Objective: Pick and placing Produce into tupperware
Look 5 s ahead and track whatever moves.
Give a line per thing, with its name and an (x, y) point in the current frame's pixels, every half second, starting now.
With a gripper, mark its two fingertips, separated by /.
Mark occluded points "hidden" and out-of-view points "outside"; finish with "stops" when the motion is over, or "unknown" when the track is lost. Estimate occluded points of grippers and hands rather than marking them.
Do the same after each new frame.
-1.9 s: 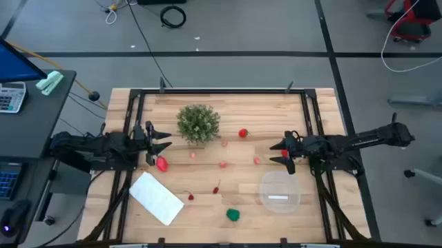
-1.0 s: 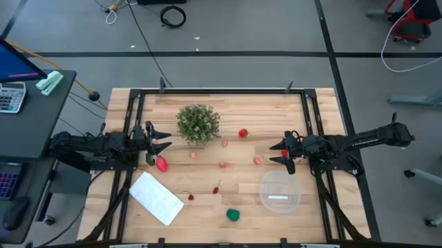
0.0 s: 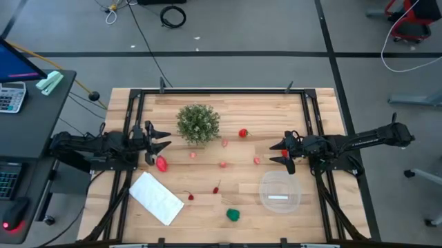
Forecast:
robot's right gripper: (269, 159)/(269, 149) (269, 159)/(269, 149) (269, 159)/(269, 148) (271, 165)/(268, 155) (269, 159)/(267, 147) (268, 160)/(267, 148) (266, 147)/(269, 140) (280, 142)/(285, 136) (283, 147)/(289, 142) stops

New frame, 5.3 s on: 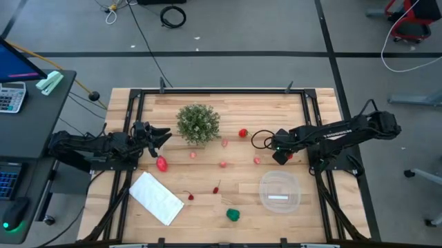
red strawberry: (288, 154) (284, 159) (276, 175) (277, 186) hidden hidden (274, 189) stops
robot's right gripper: (284, 149)/(287, 146) (278, 145)/(278, 145) (271, 174)/(271, 174) (267, 185)/(268, 183) (260, 183)/(261, 179) (248, 179)/(248, 174) (243, 172)/(243, 166) (246, 140)/(250, 132) (248, 138)/(251, 130) (247, 140)/(250, 133) (248, 133)/(249, 133)

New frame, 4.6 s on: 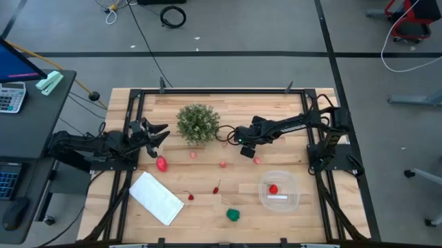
red strawberry: hidden hidden (253, 160) (282, 186) (287, 184) (290, 183) (290, 183) (290, 183) (290, 183) hidden hidden
small pink berry: (257, 161) (257, 161) hidden (257, 161) hidden hidden hidden hidden hidden (278, 175) hidden
robot's right gripper: (248, 139)/(250, 133) (248, 133)/(248, 133) (257, 160)/(257, 160) (286, 185)/(286, 185) (275, 173)/(277, 170) (252, 163)/(255, 155) (252, 162)/(257, 155) (254, 165)/(258, 159) (260, 159)/(260, 159) (276, 172)/(277, 171) (278, 183)/(279, 181)

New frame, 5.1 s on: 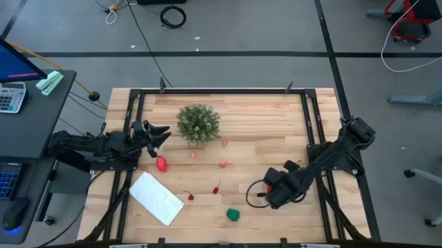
small pink berry: (224, 143) (224, 143) (224, 143) (224, 143) hidden hidden hidden (264, 192) stops
robot's right gripper: (275, 183)/(277, 179) (259, 168)/(263, 160) (228, 150)/(232, 142) (223, 146)/(226, 140) (223, 145)/(225, 141) (238, 148)/(239, 146) (268, 181)/(269, 178) (267, 187)/(271, 179) (243, 177)/(246, 167) (225, 168)/(227, 159) (221, 170)/(222, 165)

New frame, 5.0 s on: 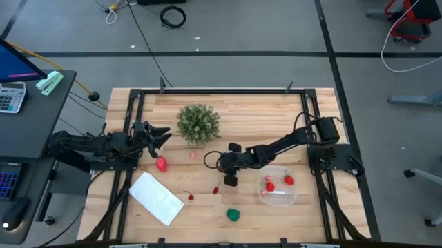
robot's left gripper: (170, 129)/(172, 134) (170, 129)/(172, 134) (168, 125)/(169, 131) (164, 124)/(163, 130) (161, 130)/(162, 134) (163, 152)/(166, 155) (163, 159)/(162, 164) (164, 164)/(164, 168) (158, 155)/(158, 162) (155, 158)/(153, 171) (159, 162)/(160, 172)
robot's right gripper: (221, 170)/(222, 165) (250, 165)/(251, 163) (274, 186)/(275, 184) (271, 186)/(274, 181) (264, 177)/(268, 168) (262, 171)/(266, 163) (261, 169)/(266, 161) (259, 169)/(264, 161) (255, 169)/(259, 160) stops

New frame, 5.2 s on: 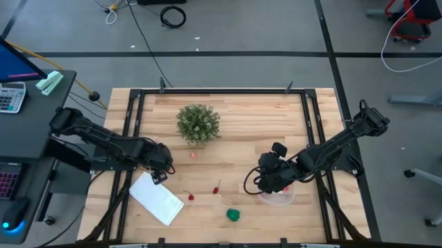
red strawberry: hidden hidden hidden hidden hidden hidden hidden (269, 185) (269, 185) (272, 189) (281, 197)
large pinkish-red strawberry: (166, 166) hidden (182, 159) (184, 162) (186, 166) (188, 168) (194, 168) (219, 169) (256, 170) (272, 181) (272, 189)
robot's left gripper: (157, 163)/(161, 172) (163, 162)/(167, 169) (182, 158)/(185, 165) (177, 161)/(180, 168) (182, 162)/(180, 173) (187, 163)/(184, 175) (192, 164)/(190, 175) (223, 162)/(222, 174) (268, 167)/(267, 179) (275, 180)/(274, 192) (278, 175)/(278, 188)
robot's right gripper: (255, 169)/(259, 161) (256, 172)/(259, 163) (256, 172)/(259, 163) (256, 172)/(259, 163) (256, 172)/(259, 163) (256, 172)/(259, 163) (256, 172)/(259, 163) (260, 163)/(264, 154) (266, 144)/(271, 135) (266, 143)/(271, 134) (268, 140)/(273, 131)

